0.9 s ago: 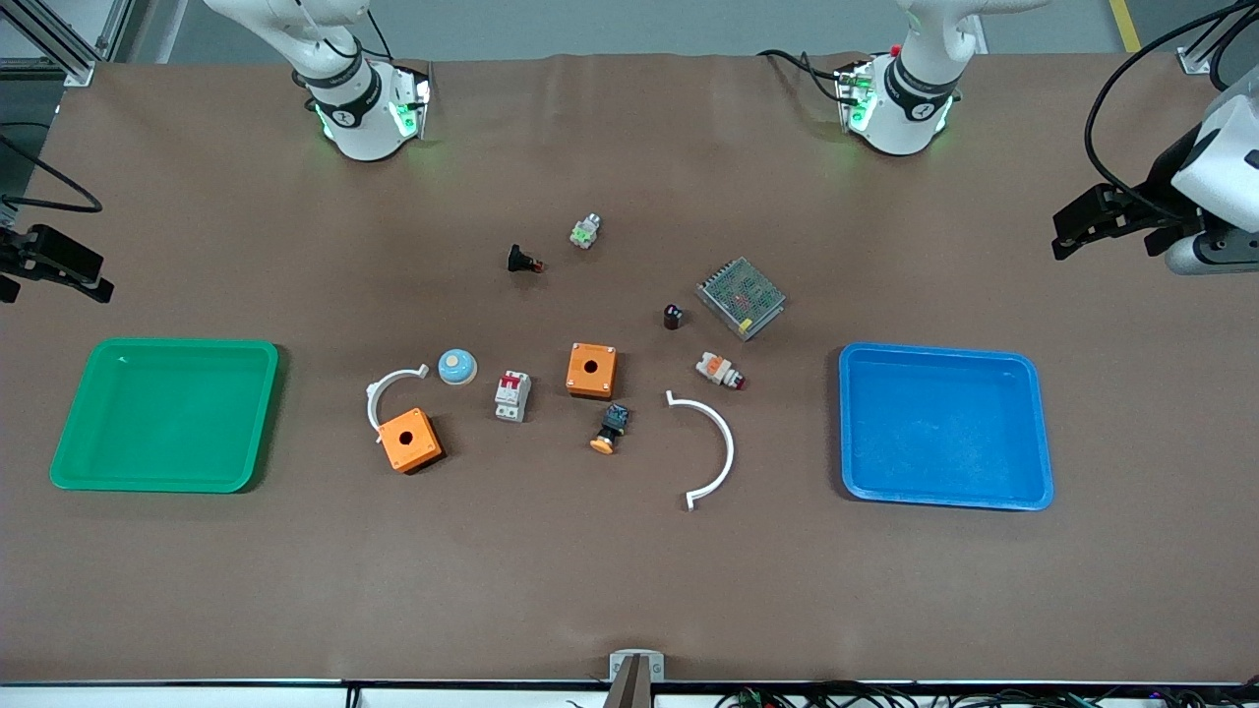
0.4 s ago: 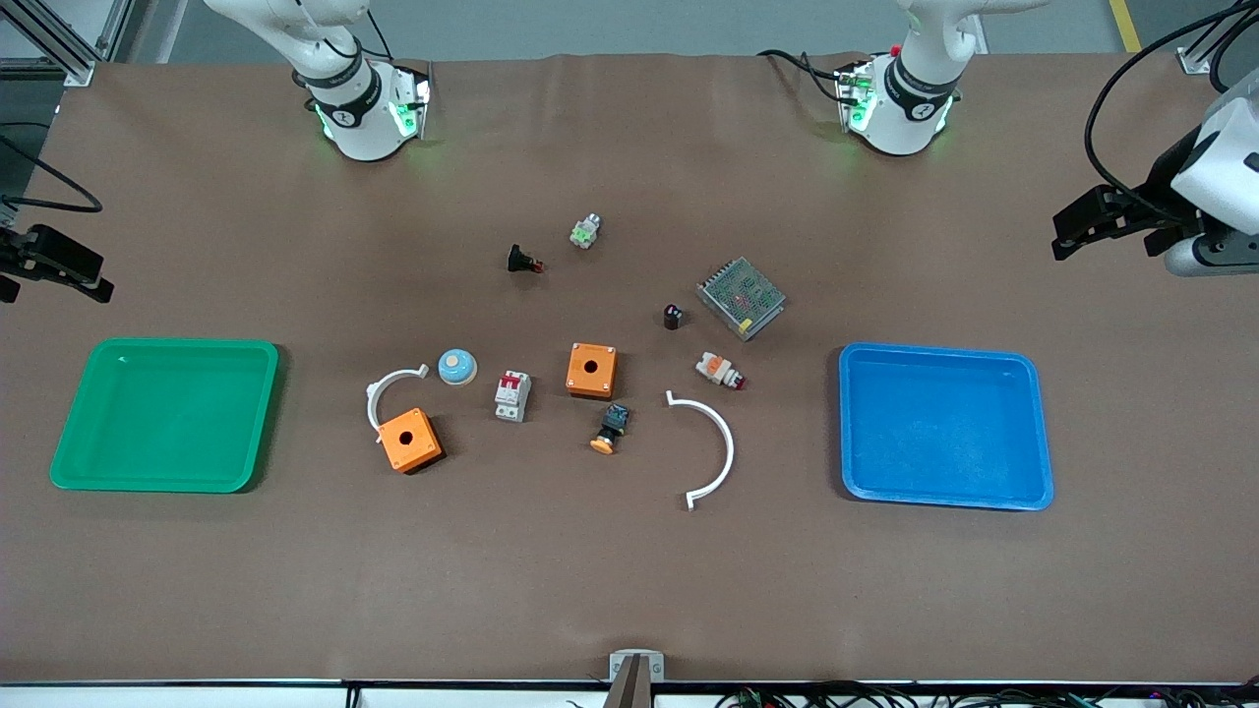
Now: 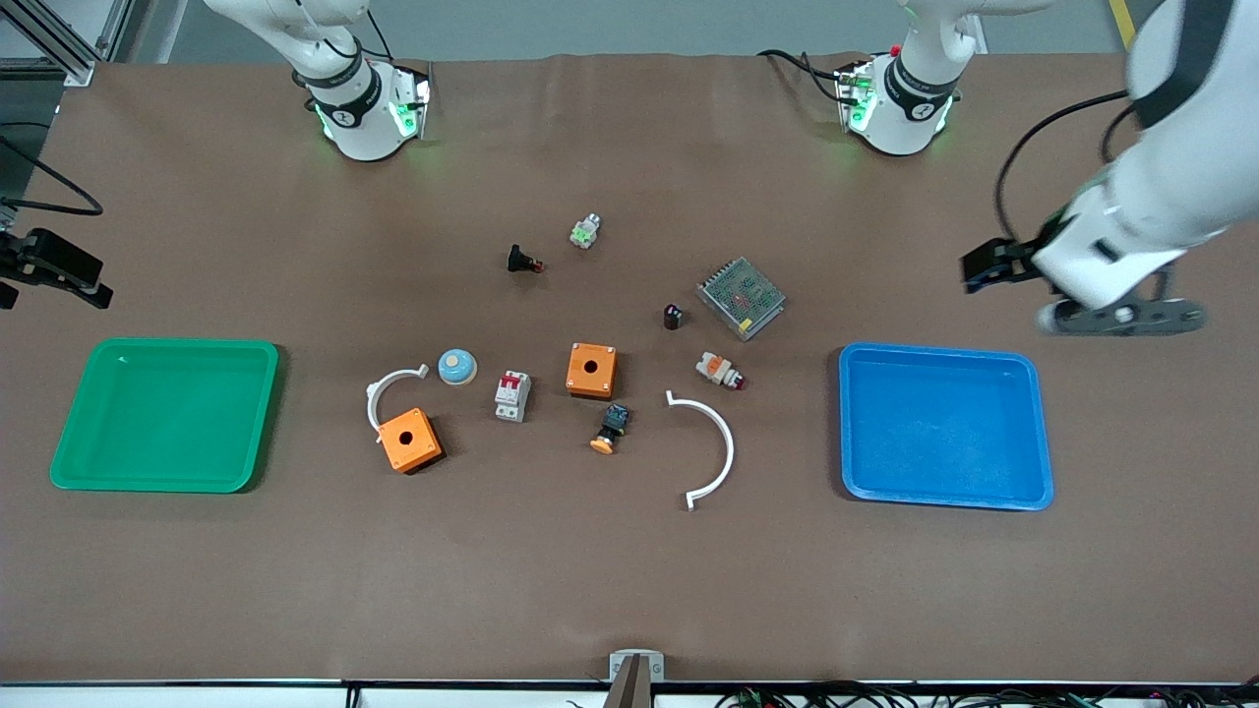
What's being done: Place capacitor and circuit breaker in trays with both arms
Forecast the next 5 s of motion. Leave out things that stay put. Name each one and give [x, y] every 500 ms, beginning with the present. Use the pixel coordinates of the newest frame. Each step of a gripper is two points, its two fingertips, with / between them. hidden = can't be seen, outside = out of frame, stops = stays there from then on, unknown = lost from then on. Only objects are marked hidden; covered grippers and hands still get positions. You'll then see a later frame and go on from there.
black cylindrical capacitor: [673, 315] [673, 315] hidden hidden hidden hidden [811, 409] [858, 414] [918, 421] [977, 427] [987, 428]
white and red circuit breaker: [511, 395] [511, 395] [511, 395] [511, 395] [511, 395] [511, 395] [511, 398] [404, 385] [272, 366] [139, 348] [116, 380]
robot's left gripper: [970, 287]/[1048, 287] [812, 322]/[881, 310] [695, 341]/[748, 314] [655, 330]/[693, 301] [656, 329]/[682, 306] [662, 332]/[675, 320] [779, 401]/[794, 388] [927, 435]/[945, 425] [1009, 426]/[1028, 417] [990, 430]/[1007, 422] [971, 438]/[1004, 423]
robot's right gripper: [17, 301]/[105, 301] [89, 330]/[172, 324] [308, 363]/[375, 355] [438, 386]/[497, 383] [485, 392]/[539, 393] [480, 395]/[532, 397] [491, 394]/[530, 395] [500, 393]/[522, 394] [397, 371]/[422, 375] [118, 344]/[147, 348] [68, 383]/[93, 387]

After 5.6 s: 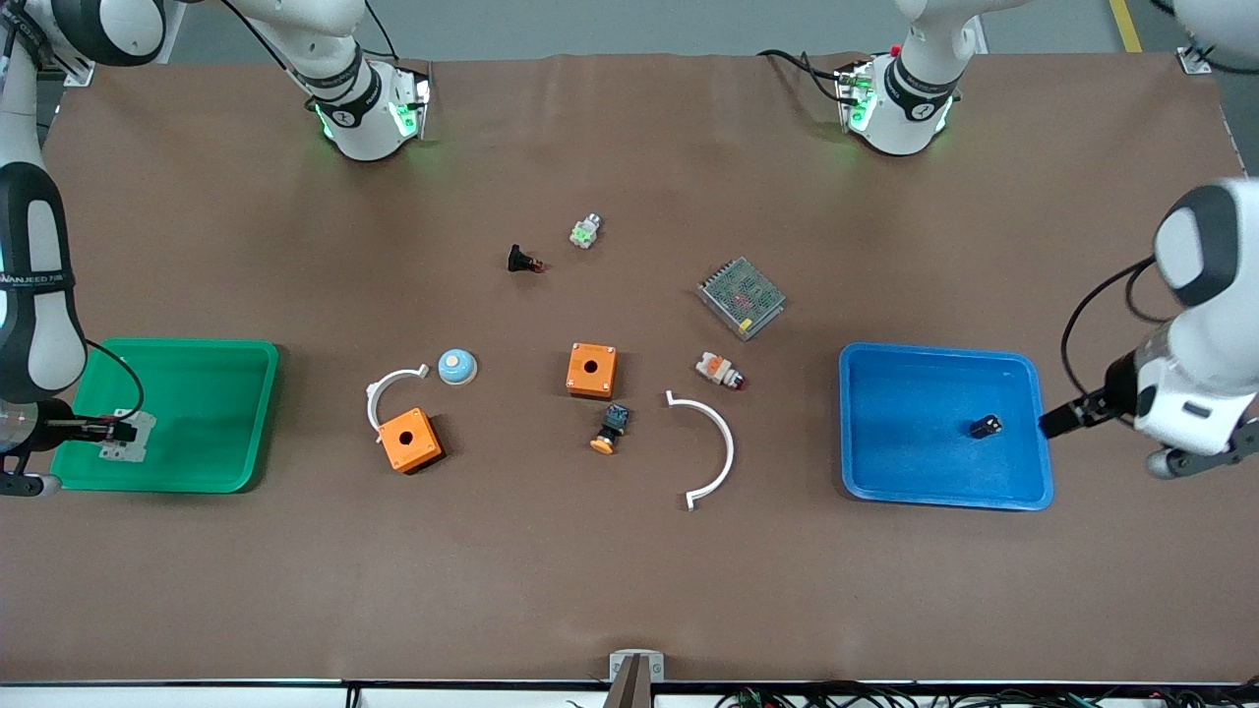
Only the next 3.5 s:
white and red circuit breaker: [126, 437] [143, 431] [158, 427] stops
robot's left gripper: [1047, 434]/[1107, 411] [1109, 320]/[1196, 302] [1100, 253]/[1185, 236] [1081, 230]/[1162, 217] stops
robot's right gripper: [107, 432]/[131, 434] [131, 429]/[153, 429] [139, 425]/[161, 426] [137, 422]/[169, 423] [107, 372]/[165, 382] [133, 295]/[202, 307] [49, 269]/[128, 282] outside/[78, 286]

